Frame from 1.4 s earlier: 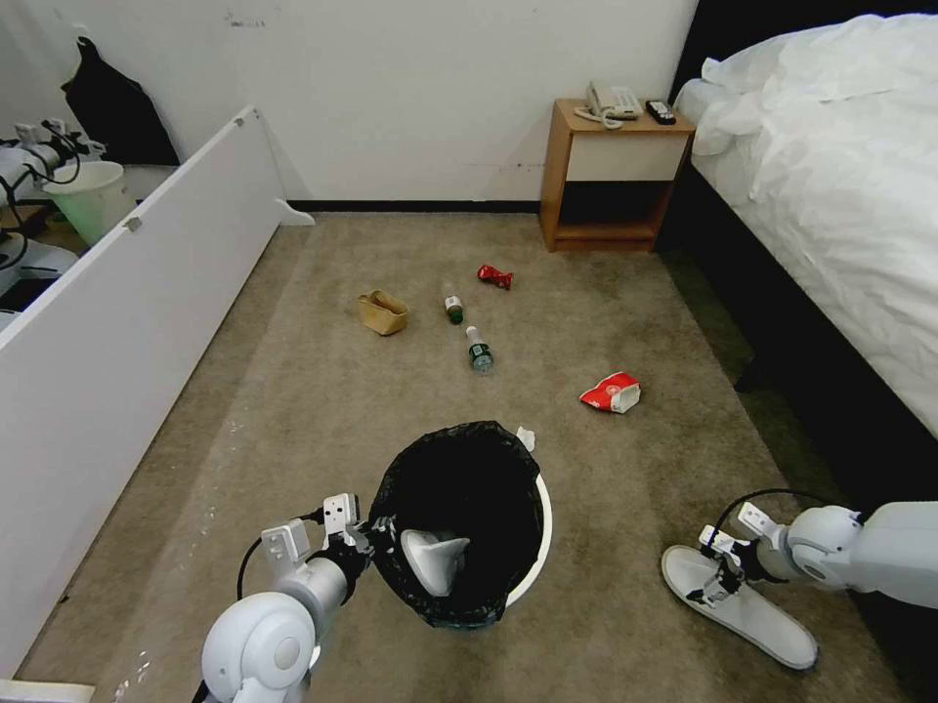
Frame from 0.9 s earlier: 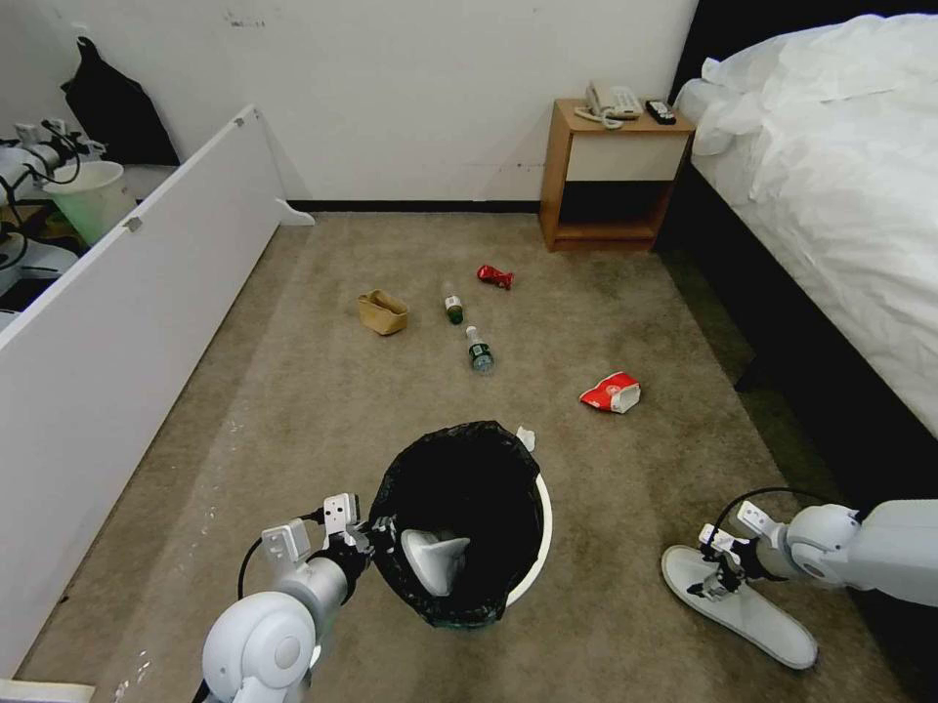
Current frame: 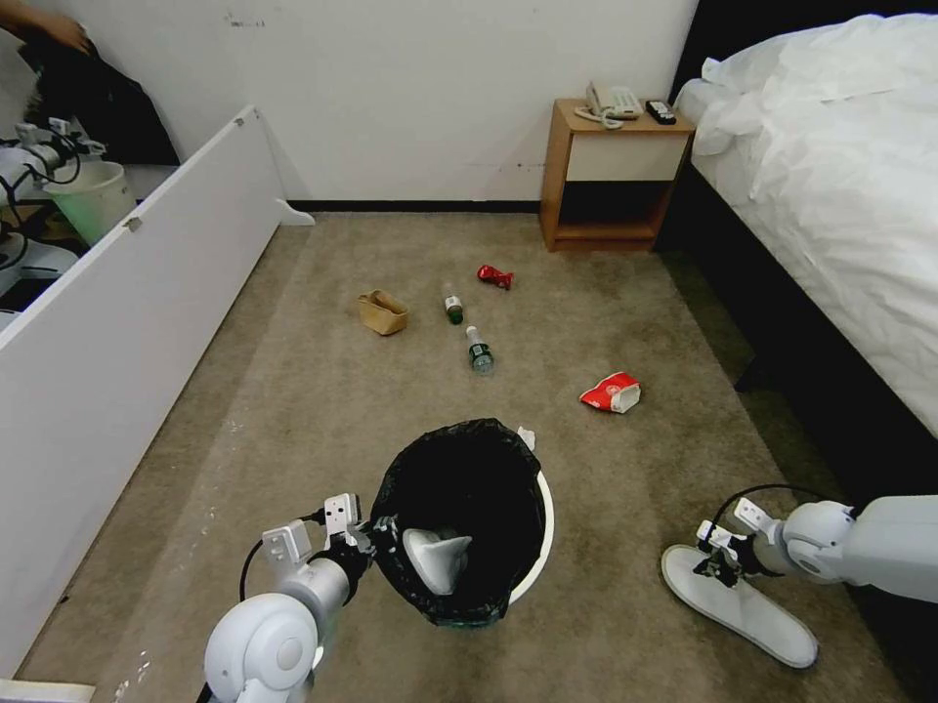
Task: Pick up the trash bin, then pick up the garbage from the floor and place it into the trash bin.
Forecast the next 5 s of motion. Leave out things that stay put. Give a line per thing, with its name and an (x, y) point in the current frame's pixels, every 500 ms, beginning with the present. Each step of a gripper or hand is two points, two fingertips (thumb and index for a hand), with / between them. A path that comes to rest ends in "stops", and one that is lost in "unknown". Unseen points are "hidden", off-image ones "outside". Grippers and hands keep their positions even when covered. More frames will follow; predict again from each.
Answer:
white trash bin with black liner: (463, 523) (463, 522) (463, 522) (463, 521) (463, 523) (466, 524) (465, 533) (468, 539) (473, 546) (477, 552) (482, 558)
white slipper: (739, 606) (734, 600) (730, 595) (725, 589) (720, 577) (718, 571) (717, 540) (693, 501) (654, 450) (623, 407) (596, 366)
white slipper: (437, 559) (437, 559) (437, 558) (437, 558) (438, 559) (440, 561) (437, 568) (440, 576) (445, 584) (449, 590) (454, 596)
human hand on the right: (84, 35)/(89, 53) (94, 50)/(98, 69) (104, 65)/(106, 86) (114, 81)/(114, 102) (113, 72)/(117, 89) (47, 48)/(40, 60) (40, 41)/(34, 51) (68, 60)/(71, 74) (112, 101)/(119, 117) (132, 115)/(142, 132) (144, 119)/(157, 136)
human hand on the left: outside outside outside (35, 64)/(32, 79) (18, 59)/(19, 70) (15, 63)/(18, 75) (29, 60)/(19, 73) (24, 65)/(20, 77) (29, 78)/(31, 91) (43, 92)/(44, 107) (57, 105)/(54, 122)
robot's left gripper: (398, 511)/(400, 511) (400, 511)/(401, 511) (399, 511)/(401, 511) (400, 509)/(401, 509) (401, 511)/(402, 511) (403, 512)/(404, 512) (401, 519)/(402, 519) (398, 527)/(400, 526) (406, 531)/(408, 530) (409, 539)/(410, 539) (416, 545)/(417, 545)
robot's right gripper: (698, 569)/(698, 570) (700, 571)/(700, 571) (688, 569)/(688, 569) (689, 551)/(689, 552) (684, 540)/(684, 540) (685, 532)/(684, 532) (692, 500)/(692, 500) (684, 468)/(684, 468) (647, 421)/(647, 421) (626, 374)/(626, 374) (608, 336)/(608, 337)

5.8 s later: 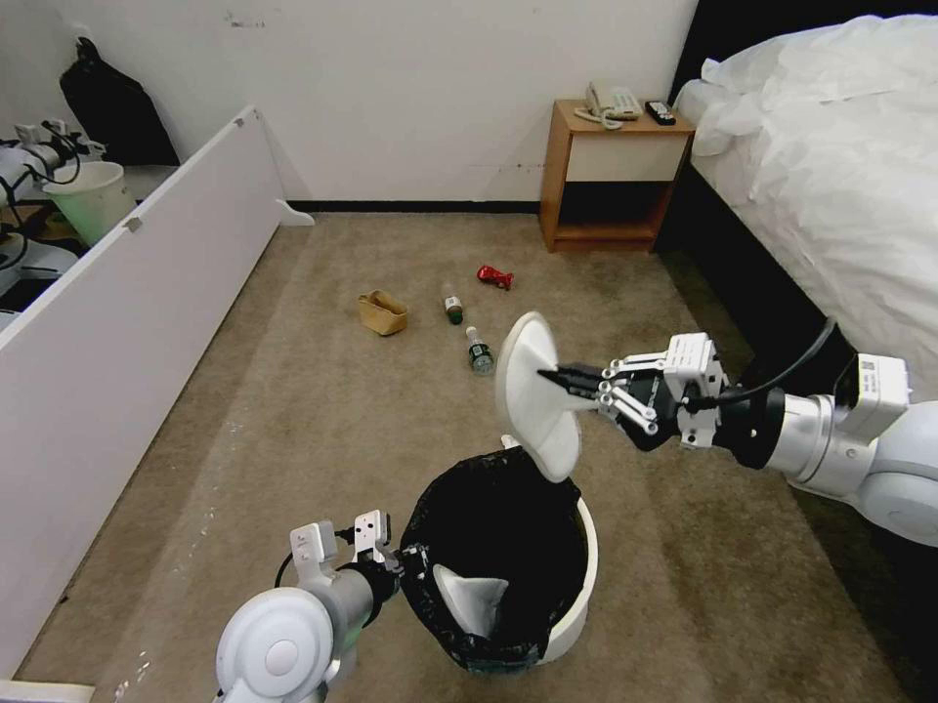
white trash bin with black liner: (498, 561) (514, 568) (541, 574) (555, 576) (557, 571) (564, 570) (569, 569) (568, 565) (554, 555) (531, 542) (510, 531)
white slipper: (539, 397) (525, 436) (514, 455) (520, 480) (536, 502) (547, 511) (548, 521) (540, 553) (528, 542) (506, 524) (484, 510)
white slipper: (471, 601) (482, 603) (506, 608) (520, 612) (525, 609) (529, 608) (533, 609) (530, 605) (518, 596) (494, 581) (473, 571)
robot's left gripper: (431, 547)/(432, 547) (445, 548)/(446, 547) (466, 549)/(468, 549) (481, 555)/(483, 555) (484, 553)/(485, 552) (489, 552)/(491, 551) (493, 551)/(495, 551) (493, 547)/(494, 546) (483, 541)/(485, 540) (452, 517)/(454, 517) (436, 503)/(437, 503)
robot's right gripper: (548, 374)/(548, 374) (530, 413)/(529, 413) (519, 431)/(519, 431) (522, 459)/(522, 459) (539, 481)/(539, 482) (551, 488)/(551, 489) (556, 480)/(553, 500) (561, 465)/(553, 531) (563, 445)/(553, 532) (563, 388)/(543, 476) (586, 335)/(550, 419)

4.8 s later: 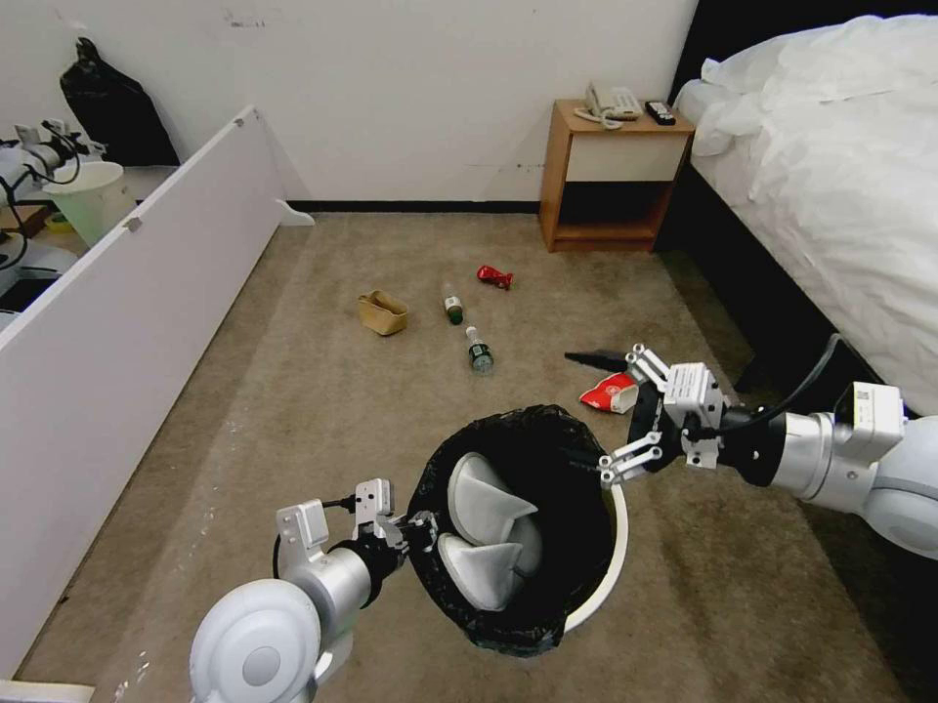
white trash bin with black liner: (517, 530) (499, 531) (475, 530) (448, 521) (439, 514) (444, 510) (444, 507) (440, 501) stops
white slipper: (492, 511) (471, 509) (447, 506) (421, 500) (410, 493) (413, 485) (413, 483) (409, 477) stops
white slipper: (481, 570) (460, 573) (437, 574) (414, 567) (404, 559) (407, 554) (407, 552) (403, 546) stops
black bag: (119, 111) (119, 111) (119, 111) (119, 111) (119, 111) (119, 111) (125, 111) (214, 100) (249, 96) (284, 92) (379, 87)
robot's left gripper: (443, 509)/(445, 508) (424, 505)/(426, 505) (390, 510)/(392, 509) (368, 513)/(370, 512) (356, 506)/(357, 506) (364, 493)/(365, 492) (362, 492)/(364, 492) (359, 487)/(360, 486) stops
robot's right gripper: (575, 357)/(547, 444) (603, 308)/(559, 389) (645, 301)/(584, 370) (688, 336)/(620, 394) (696, 364)/(624, 423) (695, 380)/(624, 442) stops

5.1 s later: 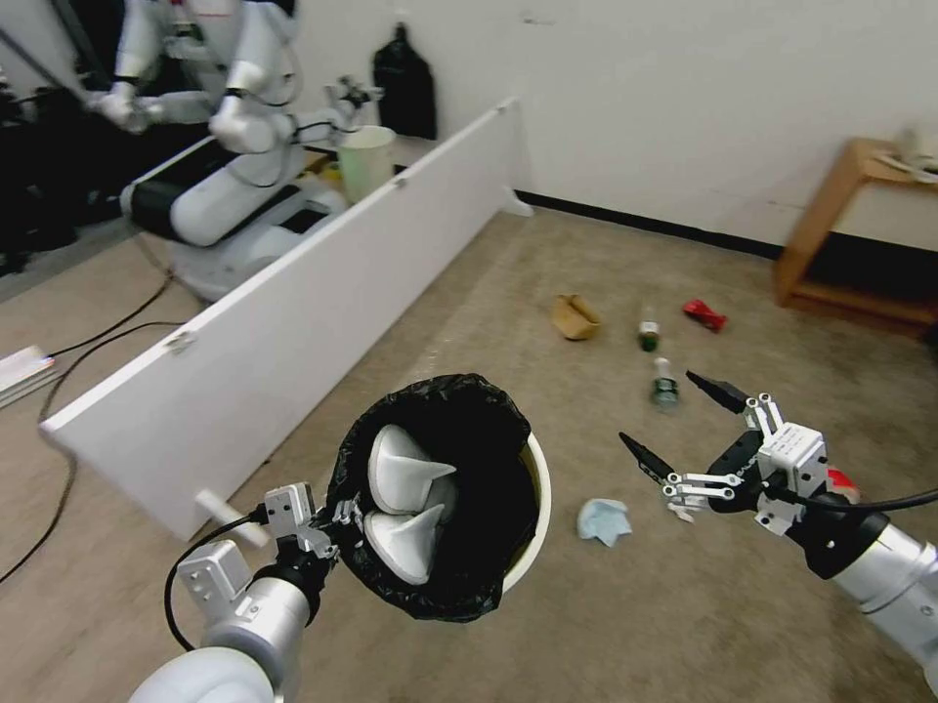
black bag: (405, 86) (434, 86) (446, 86) stops
robot's right gripper: (696, 378)/(628, 438) (706, 376)/(636, 433) (717, 377)/(645, 431) (746, 377)/(669, 424) (755, 380)/(676, 425) (752, 381)/(673, 428) (750, 384)/(672, 430) stops

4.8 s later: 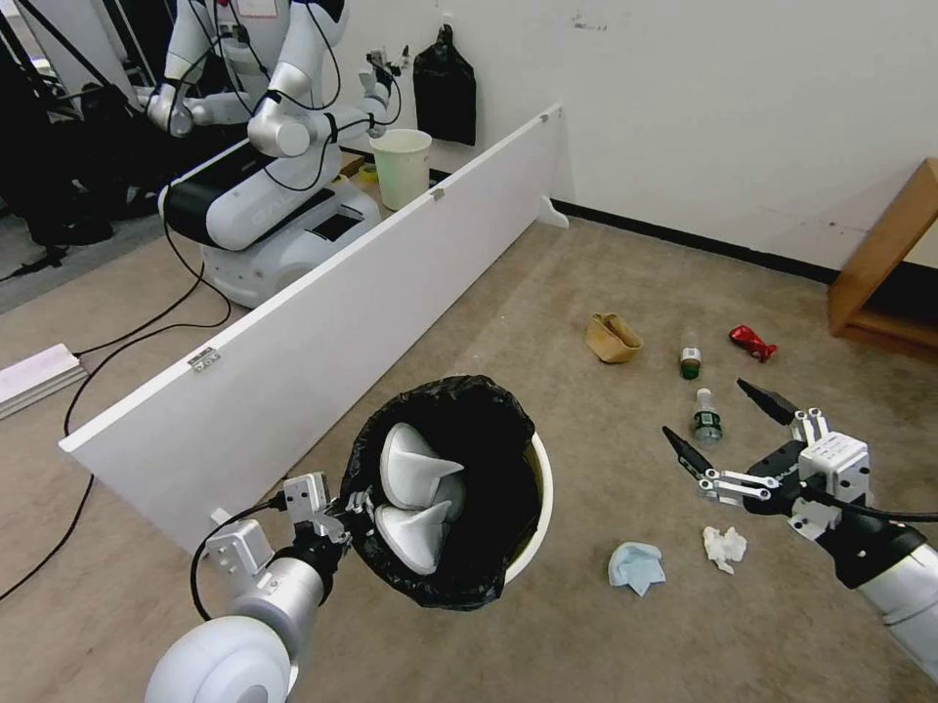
robot's right gripper: (746, 387)/(671, 433) (745, 387)/(670, 434) (743, 386)/(669, 434) (732, 394)/(666, 442) (713, 410)/(662, 461) (725, 436)/(683, 485) (733, 463)/(698, 512) (740, 487)/(708, 536) (734, 495)/(709, 548) (713, 502)/(695, 558) (681, 514)/(670, 572)

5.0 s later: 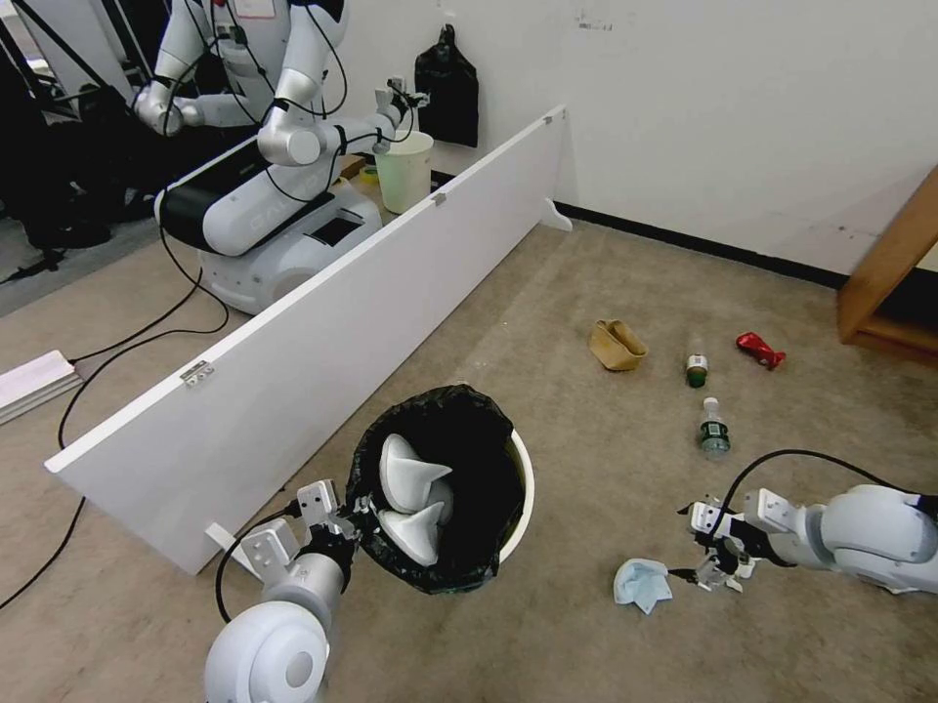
robot's right gripper: (681, 514)/(670, 572) (656, 513)/(649, 571) (650, 521)/(645, 578) (653, 535)/(650, 593) (644, 535)/(642, 591) (631, 538)/(630, 594) (632, 543)/(631, 598) (632, 545)/(630, 600) (641, 539)/(638, 593) (642, 534)/(639, 588) (618, 533)/(615, 586)

